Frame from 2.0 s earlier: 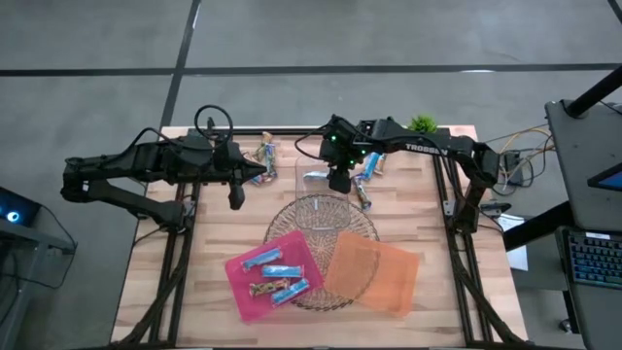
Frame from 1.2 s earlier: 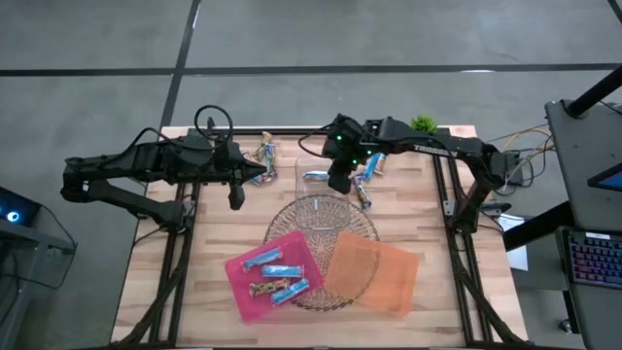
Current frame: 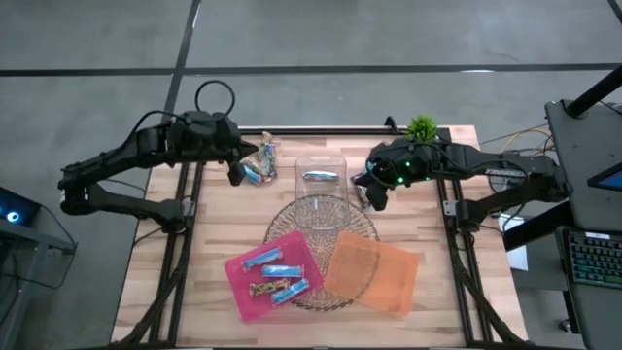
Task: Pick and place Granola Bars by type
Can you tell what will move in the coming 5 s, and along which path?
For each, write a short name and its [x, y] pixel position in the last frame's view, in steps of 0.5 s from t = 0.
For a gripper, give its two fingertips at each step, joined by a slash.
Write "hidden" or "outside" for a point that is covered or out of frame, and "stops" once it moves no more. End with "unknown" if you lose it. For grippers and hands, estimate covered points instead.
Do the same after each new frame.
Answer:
robot's left gripper: [258, 149]/[258, 149] [248, 152]/[250, 157] [246, 155]/[248, 166] [250, 151]/[250, 161] [249, 166]/[248, 175] [247, 173]/[246, 182] [251, 167]/[249, 176] [252, 171]/[250, 180] [251, 174]/[249, 182] stops

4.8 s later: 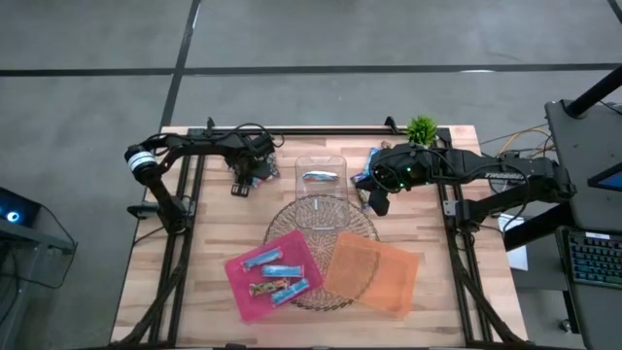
blue granola bar: [245, 174] [242, 172] [246, 175] [258, 189] [267, 213] [273, 251] [271, 269] [272, 275] stops
robot's left gripper: [249, 178]/[248, 181] [247, 175]/[247, 178] [250, 178]/[250, 182] [269, 189]/[268, 192] [270, 216]/[269, 220] [280, 252]/[282, 256] [281, 263]/[283, 267] [275, 274]/[278, 277] [273, 277]/[275, 280] stops

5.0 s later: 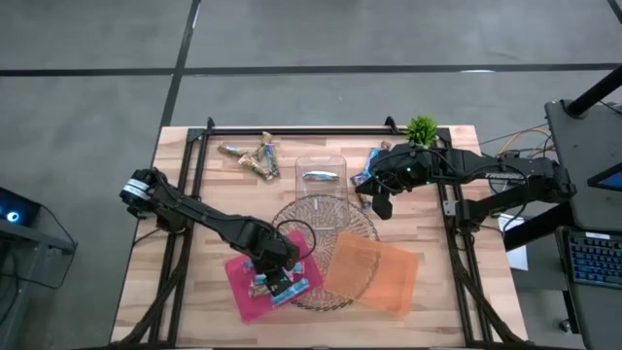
robot's left gripper: [272, 276]/[276, 283] [295, 257]/[295, 257] [276, 198]/[276, 198] [264, 184]/[264, 184] stops
robot's right gripper: [356, 190]/[356, 190] [356, 189]/[356, 189] [357, 178]/[358, 178] [366, 179]/[366, 179] [380, 173]/[380, 173] [367, 187]/[367, 187] [364, 192]/[364, 192] [358, 196]/[358, 196] [355, 198]/[355, 198] [365, 195]/[365, 195] [369, 190]/[369, 190]

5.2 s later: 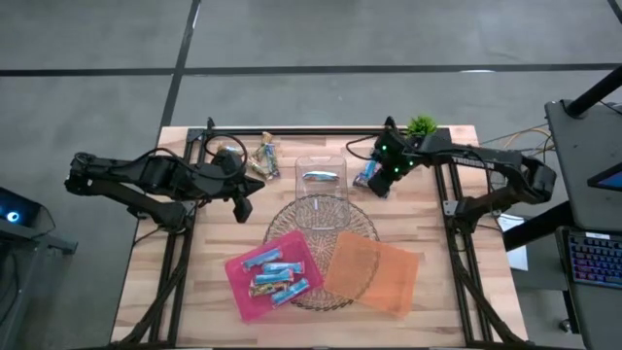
dark purple granola bar: [371, 189] [372, 188] [372, 188] [372, 188] [372, 188] [372, 188] [372, 187] [372, 187] [375, 183] [373, 169] [373, 164]
robot's right gripper: [376, 182]/[376, 182] [376, 181]/[377, 180] [376, 182]/[381, 174] [376, 184]/[380, 175] [376, 192]/[379, 183] [374, 196]/[377, 187] [373, 196]/[375, 188] [374, 194]/[375, 192] [377, 191]/[378, 189] [376, 175]/[377, 173] [377, 171]/[378, 169]

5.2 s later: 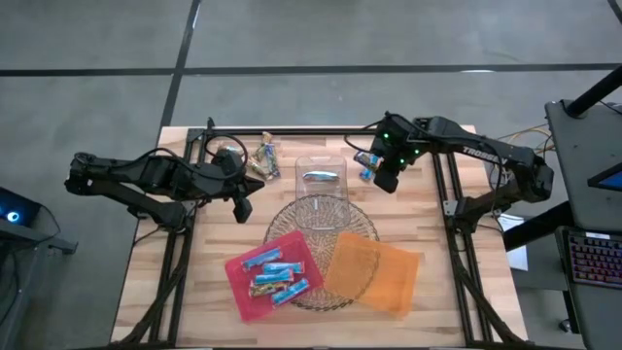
dark purple granola bar: [373, 164] [370, 173] [364, 183] [348, 185] [343, 185] [344, 187] [349, 210] [355, 238] [361, 262] [362, 269] [364, 281]
robot's right gripper: [377, 174]/[378, 172] [376, 180]/[376, 177] [371, 191]/[371, 189] [356, 192]/[357, 190] [353, 192]/[353, 190] [353, 192]/[353, 190] [357, 228]/[357, 225] [372, 264]/[372, 261] [368, 270]/[369, 268] stops

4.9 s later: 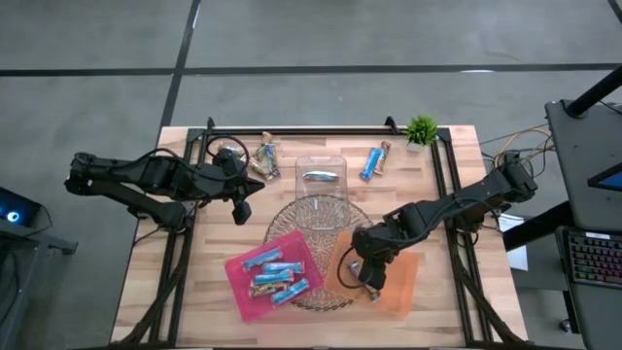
robot's left gripper: [264, 185]/[264, 185] [264, 185]/[264, 185] [264, 185]/[264, 185] [264, 185]/[264, 185] [264, 185]/[264, 185] [265, 185]/[265, 185] [264, 185]/[264, 185] [264, 179]/[264, 179] [264, 174]/[264, 174] [269, 161]/[269, 161] [267, 147]/[267, 147]
robot's right gripper: [366, 273]/[369, 264] [359, 258]/[359, 256] [357, 247]/[357, 247] [356, 240]/[356, 240] [355, 240]/[355, 240] [355, 240]/[355, 240] [361, 197]/[361, 197] [362, 174]/[362, 174] [363, 170]/[363, 170] [361, 165]/[361, 165] [361, 164]/[361, 164]

